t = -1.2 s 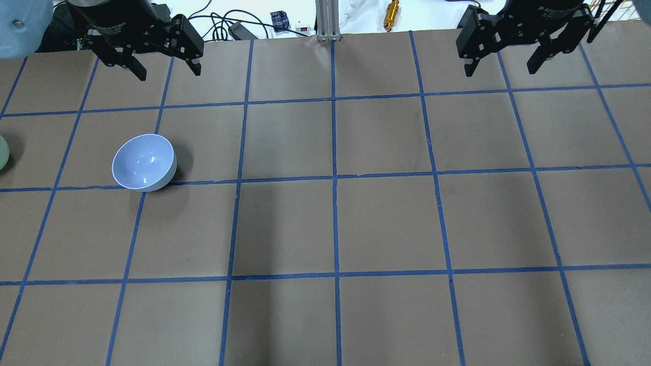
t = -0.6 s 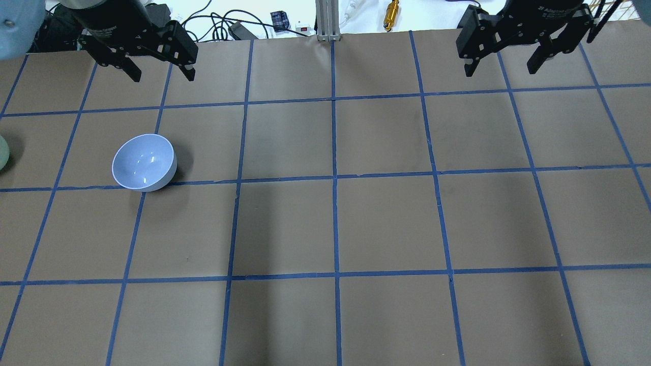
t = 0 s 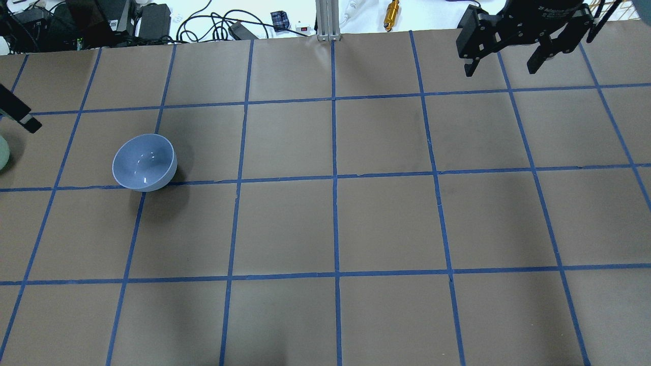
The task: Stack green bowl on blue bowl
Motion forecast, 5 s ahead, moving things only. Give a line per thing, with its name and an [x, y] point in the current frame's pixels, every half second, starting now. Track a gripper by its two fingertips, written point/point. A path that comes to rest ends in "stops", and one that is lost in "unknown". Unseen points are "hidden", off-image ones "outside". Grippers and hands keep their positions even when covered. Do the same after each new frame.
green bowl: [0, 153] [0, 153] [0, 153] [0, 153] [0, 153] [0, 152] [0, 149] [0, 131] [8, 107] [52, 113] [116, 132]
robot's left gripper: [6, 112]/[36, 129] outside outside outside outside outside outside outside outside [70, 146]/[70, 149] [126, 164]/[127, 166]

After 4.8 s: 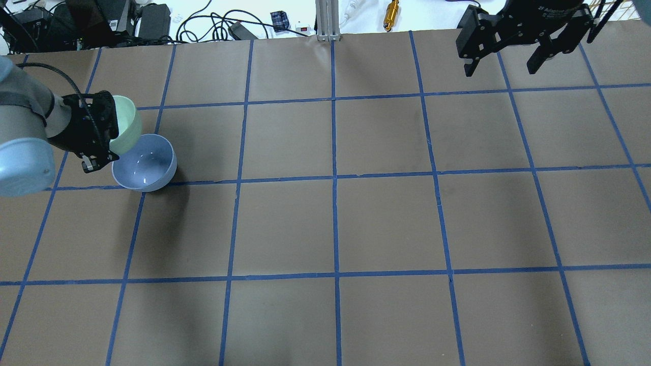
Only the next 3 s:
green bowl: [110, 125] [129, 146] [139, 157] stops
robot's left gripper: [117, 157]/[118, 159] [137, 175]/[137, 177] [126, 153]/[133, 177] [79, 118]/[95, 151] [75, 113]/[110, 135] [149, 117]/[198, 126] [168, 103]/[219, 105]

